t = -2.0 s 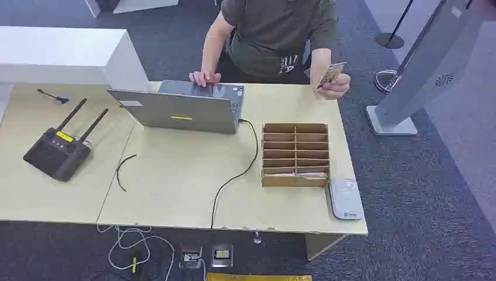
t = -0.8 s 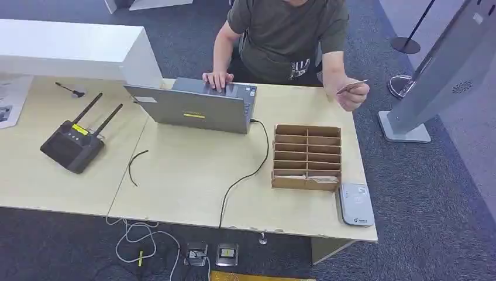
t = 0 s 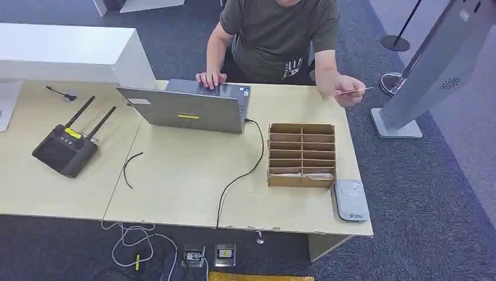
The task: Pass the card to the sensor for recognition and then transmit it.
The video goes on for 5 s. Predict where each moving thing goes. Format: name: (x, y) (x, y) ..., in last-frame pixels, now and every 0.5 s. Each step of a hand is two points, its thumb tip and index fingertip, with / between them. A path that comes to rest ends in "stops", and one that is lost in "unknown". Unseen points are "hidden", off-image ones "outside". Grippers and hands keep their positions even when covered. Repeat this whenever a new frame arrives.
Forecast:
gold patterned card: (353, 91) (362, 92) (381, 120) (370, 144) (370, 135) (372, 141) (370, 162) (367, 176) (363, 183) (358, 190) (353, 195)
human hand on the right: (355, 88)/(348, 94) (366, 90)/(357, 95) (377, 116)/(384, 121) (370, 140)/(378, 144) (364, 136)/(381, 137) (311, 85)/(312, 91) (284, 96)/(289, 102) stops
robot hand: outside (428, 132)/(439, 75) (394, 142)/(403, 91) (370, 153)/(373, 109) (374, 140)/(371, 128) (378, 144)/(377, 132) (377, 163)/(377, 152) (370, 179)/(366, 172) (367, 186)/(363, 180) (363, 193)/(360, 187) (359, 198)/(355, 191)

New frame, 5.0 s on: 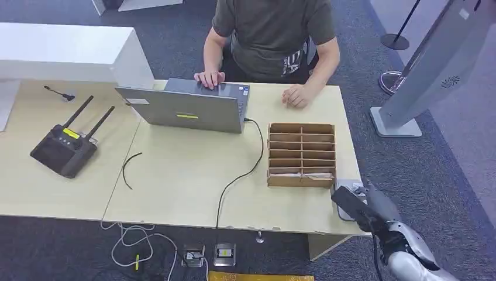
gold patterned card: (353, 195) (350, 194) (398, 157) (390, 144) (368, 141) (351, 123) (303, 108) (291, 105) stops
human hand on the right: (283, 99)/(287, 104) (283, 99)/(287, 104) (288, 98)/(292, 103) (351, 115)/(366, 128) (364, 129)/(376, 132) (352, 118)/(361, 120) (307, 105)/(311, 112) (293, 103)/(298, 110) (289, 103)/(296, 110) stops
robot hand: (359, 198)/(355, 191) (356, 196)/(352, 189) (398, 159)/(390, 149) (392, 147)/(385, 136) (370, 145)/(363, 135) (352, 147)/(365, 120) (346, 162)/(360, 125) (341, 173)/(351, 131) (334, 183)/(342, 137) (327, 190)/(334, 143) (319, 195)/(328, 150)

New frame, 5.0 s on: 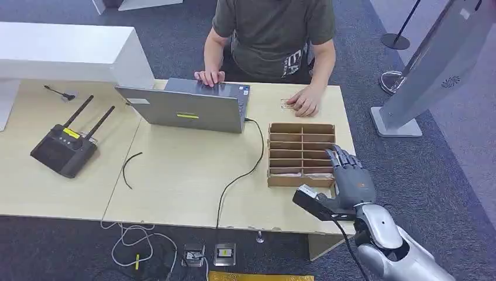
pale card: (319, 176) (319, 176) (319, 176) (319, 176) (319, 176) (318, 177) (317, 179) (315, 181) (318, 173) (327, 155) (338, 141)
human hand on the right: (287, 102)/(295, 109) (287, 102)/(295, 109) (288, 101)/(295, 109) (288, 99)/(295, 109) (288, 99)/(295, 109) (288, 99)/(294, 109) (288, 99)/(294, 109) (287, 99)/(294, 109) (291, 95)/(296, 105) (304, 95)/(306, 106) (323, 125)/(321, 139)
robot hand: (319, 195)/(328, 150) (317, 193)/(327, 150) (322, 189)/(331, 145) (322, 192)/(329, 148) (322, 195)/(330, 153) (322, 195)/(330, 159) (322, 189)/(328, 167) (322, 185)/(327, 173) (326, 175)/(329, 164) (337, 153)/(335, 144) (348, 140)/(347, 130)

